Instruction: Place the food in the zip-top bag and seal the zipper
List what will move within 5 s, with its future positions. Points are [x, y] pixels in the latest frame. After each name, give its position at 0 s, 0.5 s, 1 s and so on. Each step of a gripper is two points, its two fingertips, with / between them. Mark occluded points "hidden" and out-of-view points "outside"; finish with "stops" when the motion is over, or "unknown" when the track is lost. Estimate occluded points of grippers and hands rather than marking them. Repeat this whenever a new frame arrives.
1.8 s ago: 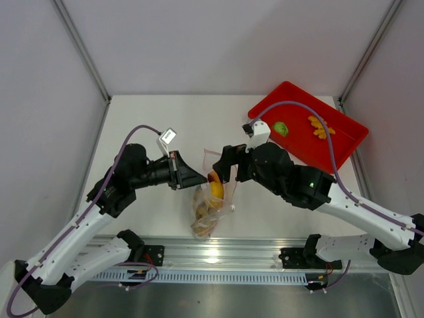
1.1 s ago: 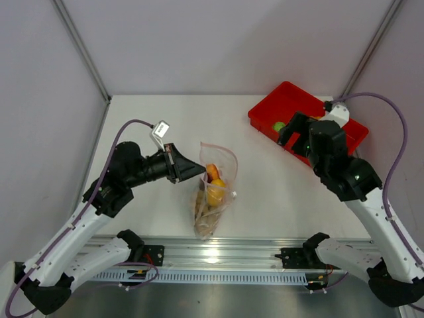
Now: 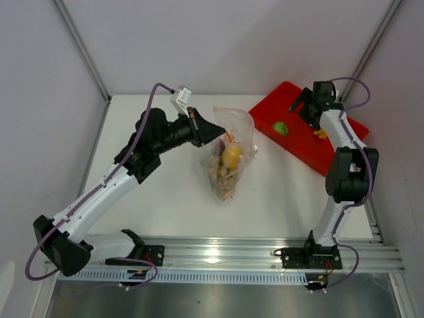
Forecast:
clear zip-top bag: [230, 151] [232, 159] [233, 158] [233, 158] [233, 160] [232, 161] [231, 162] [231, 162] [232, 164] [232, 166] [244, 184]
green round vegetable: [280, 129] [280, 129] [280, 129] [280, 122] [279, 115] [266, 117] [243, 134] [246, 137] [246, 150] [246, 154] [269, 177]
yellow lemon: [233, 156] [235, 164] [235, 164] [236, 164] [239, 164] [241, 164] [240, 166] [240, 167] [239, 170] [239, 173] [252, 190]
orange-red fruit slice: [227, 142] [232, 146] [232, 145] [234, 146] [236, 147] [238, 148] [238, 150] [238, 151] hidden hidden [246, 176]
bunch of small tan fruits: [222, 176] [223, 181] [223, 181] [223, 180] [223, 179] [223, 179] [223, 180] [222, 181] [220, 182] [219, 184] [226, 188]
robot's left gripper: [225, 129]/[225, 129] [229, 135]/[229, 135] [228, 134]/[228, 134] [226, 133]/[226, 133] [229, 135]/[229, 135] [229, 140]/[229, 140] [230, 142]/[230, 142] [231, 143]/[231, 143] [232, 143]/[232, 143] [233, 146]/[233, 146] [224, 140]/[224, 140]
robot's right gripper: [292, 112]/[309, 124] [278, 121]/[294, 132] [272, 126]/[288, 136] [278, 126]/[288, 134] [286, 108]/[298, 116] [255, 120]/[270, 123] [239, 136]/[255, 134] [240, 136]/[259, 135] [242, 130]/[267, 129] [285, 112]/[308, 122] [305, 115]/[325, 127]

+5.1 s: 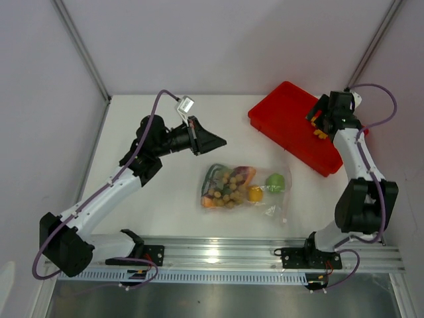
clear zip-top bag: [248, 189] [248, 190] [248, 190] [248, 190] [248, 190] [248, 190] [248, 188] [251, 180] [257, 168] [251, 163] [243, 157]
green round vegetable: [276, 183] [279, 189] [277, 188] [276, 189] [276, 189] hidden hidden hidden [273, 162] [266, 157] [254, 149]
yellow lemon: [255, 194] [264, 198] [262, 198] [261, 198] [262, 199] [262, 199] [262, 196] [261, 188] [260, 179] [254, 175] [247, 168]
orange-red fruit slice: [246, 176] [247, 176] [247, 176] [247, 176] hidden [247, 176] hidden hidden [250, 164] hidden hidden
bunch of small tan fruits: [228, 189] [228, 189] [228, 189] [228, 189] [228, 189] [228, 189] [227, 190] [231, 187] [238, 180] [233, 178] [228, 176]
robot's left gripper: [226, 141]/[226, 141] [239, 143]/[239, 143] [269, 153]/[274, 156] [275, 170]/[290, 182] [281, 176]/[295, 189] [280, 181]/[289, 190] [282, 182]/[282, 182] [275, 159]/[275, 159] [274, 139]/[274, 139] [258, 133]/[258, 133] [247, 128]/[247, 128]
robot's right gripper: [312, 118]/[330, 131] [312, 124]/[326, 136] [318, 136]/[331, 152] [329, 138]/[338, 156] [330, 139]/[337, 156] [328, 140]/[335, 157] [326, 143]/[332, 161] [324, 145]/[331, 162] [292, 148]/[302, 161] [298, 126]/[311, 139] [320, 120]/[332, 136]

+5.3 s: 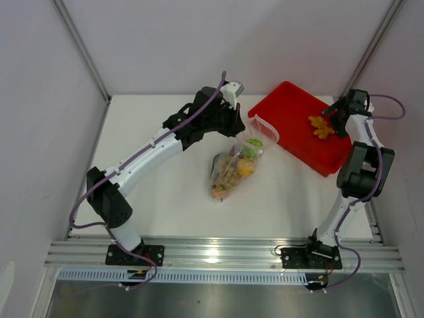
clear zip-top bag: [242, 157] [240, 156] [239, 157] [239, 158] [238, 158] [238, 158] [236, 160] [230, 174] [228, 178] stops
green round vegetable: [252, 148] [249, 147] [250, 148] [250, 148] [249, 148] [248, 148] [248, 150] [248, 167] [247, 173] [248, 176] [251, 176]
yellow-orange ginger root: [321, 127] [321, 127] [321, 127] [318, 123] [320, 111] [302, 112] [292, 138] [278, 153] [267, 168] [257, 177] [240, 178]
yellow lemon: [246, 167] [243, 166] [243, 167] [243, 168] [243, 168] [242, 168] [241, 169] [235, 183] [233, 189] stops
bunch of small tan fruits: [227, 176] [225, 176] [224, 177] [224, 177] [223, 177] [223, 177] [222, 178] [214, 185] stops
robot's left gripper: [244, 128]/[244, 128] [244, 127]/[244, 127] [244, 128]/[244, 128] [244, 128]/[244, 128] [243, 128]/[243, 128] [243, 128]/[243, 128] [242, 130]/[242, 130] [245, 148]/[245, 148] [248, 152]/[248, 152] [253, 156]/[253, 156] [253, 151]/[253, 151]
robot's right gripper: [325, 118]/[336, 133] [318, 127]/[329, 140] [319, 129]/[330, 140] [323, 131]/[324, 132] [327, 122]/[327, 122] [308, 124]/[308, 124] [309, 148]/[309, 148] [292, 163]/[292, 163] [282, 173]/[282, 173] [274, 181]/[274, 181] [246, 167]/[266, 172]

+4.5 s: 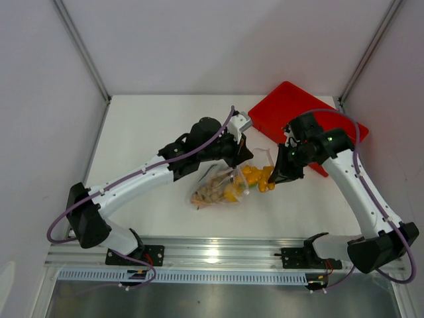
clear zip-top bag: [229, 179] [231, 179] [231, 175] [231, 173] [231, 172] [226, 172] [221, 171] [214, 180] [214, 187] [214, 189] [218, 190]
green round vegetable: [248, 177] [251, 176] [250, 169] [250, 166] hidden hidden [217, 157] [210, 166] [206, 171] [206, 175] [211, 177]
yellow-orange ginger root: [256, 178] [239, 178] [240, 171] [239, 170] [238, 170] [227, 171] [216, 172] [207, 180] [207, 187] [209, 190] [214, 191]
yellow lemon: [233, 192] [233, 191] [234, 188] [235, 186] [236, 185] [232, 184] [228, 183] [219, 188] [219, 189] [222, 192] [229, 196]
bunch of small tan fruits: [212, 189] [213, 188] [215, 186] [215, 185] [215, 186] [220, 192] [224, 198] [222, 204] [222, 207] [225, 208] [228, 210]
robot's left gripper: [253, 155]/[253, 155] [253, 151]/[253, 151] [251, 146]/[251, 146] [250, 143]/[250, 143] [250, 143]/[250, 143] [247, 140]/[247, 140] [206, 144]/[206, 144] [172, 155]/[195, 153] [177, 152]/[198, 152] [166, 160]/[186, 160] [178, 156]/[193, 174]
robot's right gripper: [272, 182]/[272, 182] [245, 167]/[266, 172] [259, 168]/[276, 170] [239, 188]/[255, 187] [246, 176]/[256, 177] [244, 169]/[244, 169] [230, 163]/[230, 163] [222, 192]/[222, 192] [224, 195]/[224, 195] [229, 195]/[229, 195] [242, 189]/[242, 189]

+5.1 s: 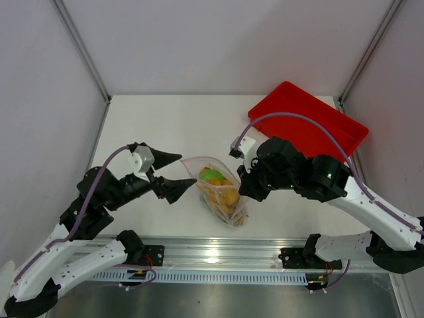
clear zip-top bag: [219, 190] [224, 196] [226, 202] [225, 203] [222, 201] [212, 206] [212, 206] [211, 206] [211, 208] [209, 210] [207, 213]
green round vegetable: [211, 178] [213, 183] [221, 183] hidden hidden [200, 202] [198, 203] [198, 204] [197, 205] [195, 206] [194, 208]
yellow-orange ginger root: [214, 191] [219, 199] [223, 205] [222, 205] [219, 204] [214, 212] [215, 213] [216, 213] [215, 214] [213, 216] [212, 218]
yellow lemon: [230, 197] [233, 202] [233, 206] [234, 202] [232, 199] [224, 205] [224, 205] [224, 205] [223, 206] [221, 207] [220, 209]
bunch of small tan fruits: [228, 210] [231, 215] [233, 222] [233, 221] [235, 216] [227, 224] [227, 224] [227, 224] [226, 225] [225, 226] [224, 228]
robot's left gripper: [184, 156]/[197, 178] [232, 165]/[230, 198] [245, 175]/[241, 197] [244, 181]/[242, 193] [231, 181]/[231, 181] [223, 187]/[223, 187] [219, 189]/[219, 189] [219, 190]/[219, 190] [217, 192]/[217, 192] [212, 194]/[212, 194] [209, 187]/[213, 197]
robot's right gripper: [241, 190]/[241, 190] [240, 195]/[240, 195] [241, 197]/[241, 197] [245, 193]/[245, 193] [243, 182]/[243, 182] [245, 182]/[262, 165] [241, 188]/[246, 177] [236, 188]/[236, 183] [231, 190]/[231, 190] [226, 186]/[226, 186] [222, 194]/[222, 194]

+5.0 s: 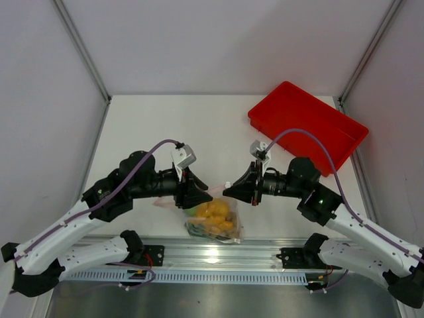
clear zip-top bag: [207, 213] [202, 220] [202, 221] [202, 222] [202, 222] [202, 221] [203, 216] [204, 214] [203, 214] stops
yellow-orange ginger root: [212, 218] [205, 225] [205, 226] [205, 227] [205, 226] [205, 225] [206, 218] [207, 216] [205, 217] stops
yellow lemon: [220, 209] [219, 217] [219, 218] [219, 219] [219, 219] [219, 219] [219, 212] [219, 209] [218, 210] stops
robot's left gripper: [209, 188]/[213, 197] [218, 190]/[219, 198] [219, 197]/[218, 212] [221, 195]/[221, 202] [221, 198]/[220, 206] [220, 200]/[220, 203] [220, 196]/[220, 196] [218, 190]/[218, 190] [218, 193]/[218, 193] [217, 193]/[217, 193] [214, 188]/[214, 188]
robot's right gripper: [223, 192]/[223, 192] [215, 206]/[215, 206] [216, 208]/[216, 208] [215, 209]/[215, 209] [215, 209]/[215, 209] [214, 209]/[214, 209] [214, 200]/[214, 200] [216, 193]/[216, 193] [213, 201]/[213, 198] [208, 201]/[208, 201] [214, 187]/[214, 187]

